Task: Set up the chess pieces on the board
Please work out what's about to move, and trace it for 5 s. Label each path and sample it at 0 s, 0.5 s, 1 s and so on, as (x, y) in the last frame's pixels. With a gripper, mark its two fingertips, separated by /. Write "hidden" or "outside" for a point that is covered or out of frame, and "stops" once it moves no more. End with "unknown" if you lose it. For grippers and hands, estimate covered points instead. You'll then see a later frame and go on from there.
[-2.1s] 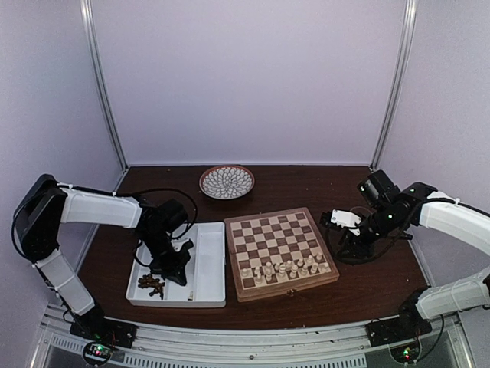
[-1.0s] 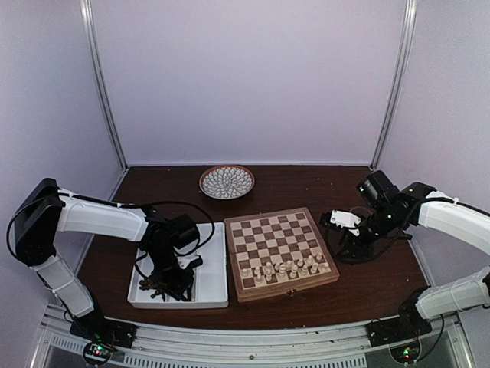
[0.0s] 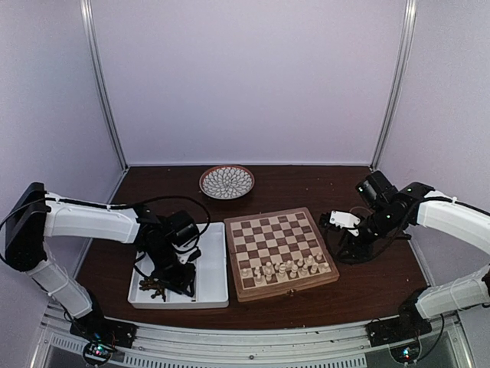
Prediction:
white chess pawn: hidden hidden hidden hidden (241, 238) (246, 239) (250, 241) (250, 243) (256, 267) (263, 299) (220, 319)
robot's left gripper: (183, 293)/(193, 295) (186, 299)/(195, 302) (177, 290)/(180, 292) (180, 271)/(184, 272) (229, 243)/(230, 244) (246, 246)/(245, 246) (250, 244)/(248, 245) (251, 246)/(249, 246) (251, 246)/(248, 246) (255, 241)/(252, 243) (224, 231)/(231, 236)
robot's right gripper: (337, 257)/(339, 245) (337, 257)/(339, 245) (337, 257)/(339, 246) (336, 256)/(338, 245) (298, 212)/(295, 199) (270, 229)/(259, 212) (263, 248)/(248, 230) (262, 250)/(250, 236) (255, 245)/(248, 238) (247, 243)/(247, 243) (278, 244)/(276, 241)

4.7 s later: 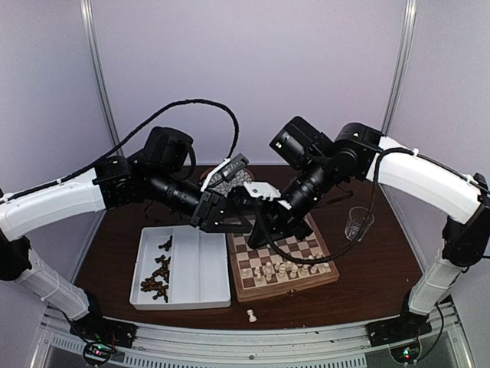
white chess pawn: (251, 315) (192, 322) hidden (149, 326) hidden hidden hidden (197, 330) stops
white divided tray: (182, 266) (182, 266) (182, 266) (182, 266) (182, 266) (182, 266) (194, 265) stops
white chess rook: (245, 272) (245, 272) (245, 272) (245, 272) (245, 272) (245, 272) (257, 271) stops
robot's left gripper: (249, 227)/(251, 230) (209, 255)/(216, 262) (172, 302)/(179, 308) (125, 314)/(128, 316) (137, 318)/(139, 319) (136, 322)/(139, 323) (155, 322)/(156, 324) (175, 323)/(177, 324) (190, 310)/(196, 325) (218, 303)/(217, 323) (199, 299)/(191, 321)
robot's right gripper: (251, 245)/(251, 245) (295, 254)/(293, 248) (299, 261)/(297, 254) (302, 261)/(299, 254) (302, 262)/(299, 255) (301, 263)/(298, 256) (301, 264)/(298, 257) (301, 264)/(299, 257) (305, 261)/(303, 254) (332, 252)/(331, 244) (335, 250)/(335, 242)

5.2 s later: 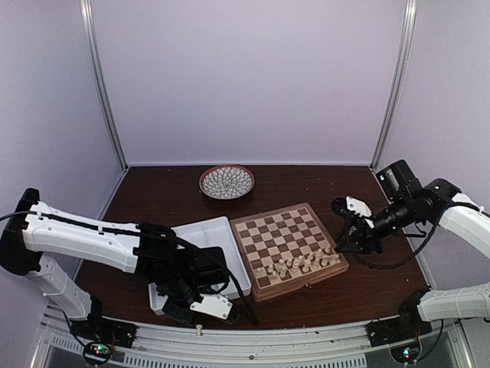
robot's left gripper: (201, 303)/(192, 322) (204, 308)/(195, 323) (208, 305)/(200, 319) (202, 223)/(209, 244) (181, 204)/(198, 225) stops
robot's right gripper: (336, 250)/(336, 241) (337, 247)/(337, 237) (333, 243)/(333, 232) (284, 241)/(284, 232) (282, 255)/(281, 246) (282, 258)/(281, 250) (282, 261)/(281, 253) (282, 262)/(281, 255) (281, 262)/(280, 255) (281, 264)/(280, 256) (281, 265)/(280, 259)

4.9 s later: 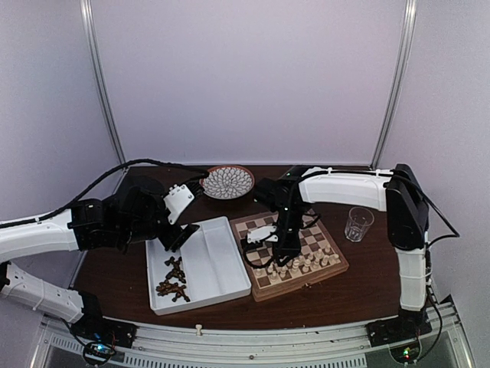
white chess rook: (259, 271) (259, 271) (259, 271) (259, 271) hidden hidden hidden hidden hidden hidden (263, 281)
robot's left gripper: (181, 206)/(198, 227) (181, 206)/(198, 227) (181, 206)/(197, 227) (180, 205)/(197, 227) (180, 205)/(197, 227) (180, 205)/(197, 227) (179, 206)/(196, 228) (179, 207)/(196, 228) (180, 207)/(196, 229) (180, 210)/(195, 231) (204, 299)/(203, 316)
robot's right gripper: (281, 266)/(280, 259) (281, 263)/(280, 260) (280, 258)/(280, 255) (268, 265)/(267, 262) (264, 278)/(263, 275) (264, 280)/(263, 277) (263, 280)/(262, 277) (263, 280)/(262, 277) (263, 281)/(262, 277) (268, 270)/(266, 262) (301, 245)/(299, 235)

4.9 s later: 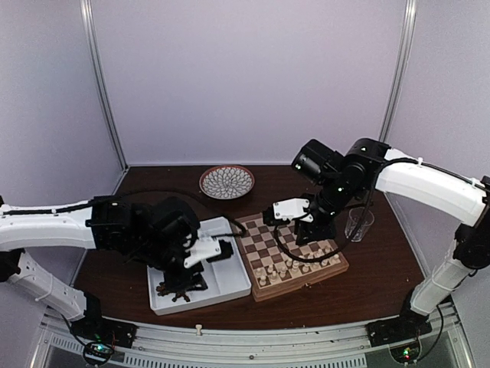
robot's left gripper: (202, 271)/(205, 288) (200, 310)/(192, 327) (199, 314)/(188, 329) (203, 313)/(193, 327) (207, 316)/(197, 328) (215, 327)/(205, 340) (225, 332)/(214, 346) (211, 310)/(204, 327) (216, 317)/(207, 332) (220, 324)/(215, 333) (232, 326)/(226, 337)
robot's right gripper: (298, 244)/(296, 234) (314, 233)/(313, 221) (310, 236)/(309, 224) (308, 239)/(307, 227) (307, 240)/(306, 228) stops

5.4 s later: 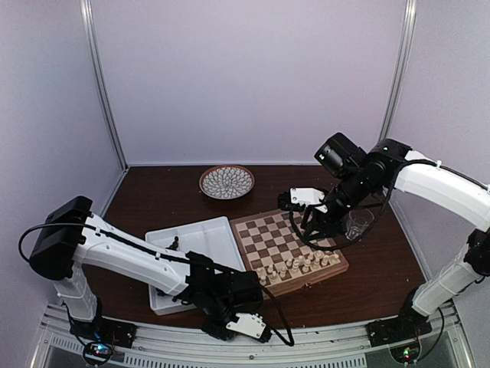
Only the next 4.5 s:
robot's left gripper: (235, 329)/(232, 334) (233, 325)/(229, 335) (227, 327)/(224, 333) (226, 325)/(223, 333) (224, 309)/(223, 315) (249, 266)/(250, 272) (260, 249)/(261, 255) stops
robot's right gripper: (304, 239)/(303, 228) (304, 239)/(303, 227) (304, 239)/(303, 228) (304, 239)/(303, 228) (303, 239)/(302, 228) (293, 244)/(290, 234) (275, 242)/(269, 237) (269, 244)/(265, 240) (266, 247)/(263, 244) (264, 246)/(262, 244)

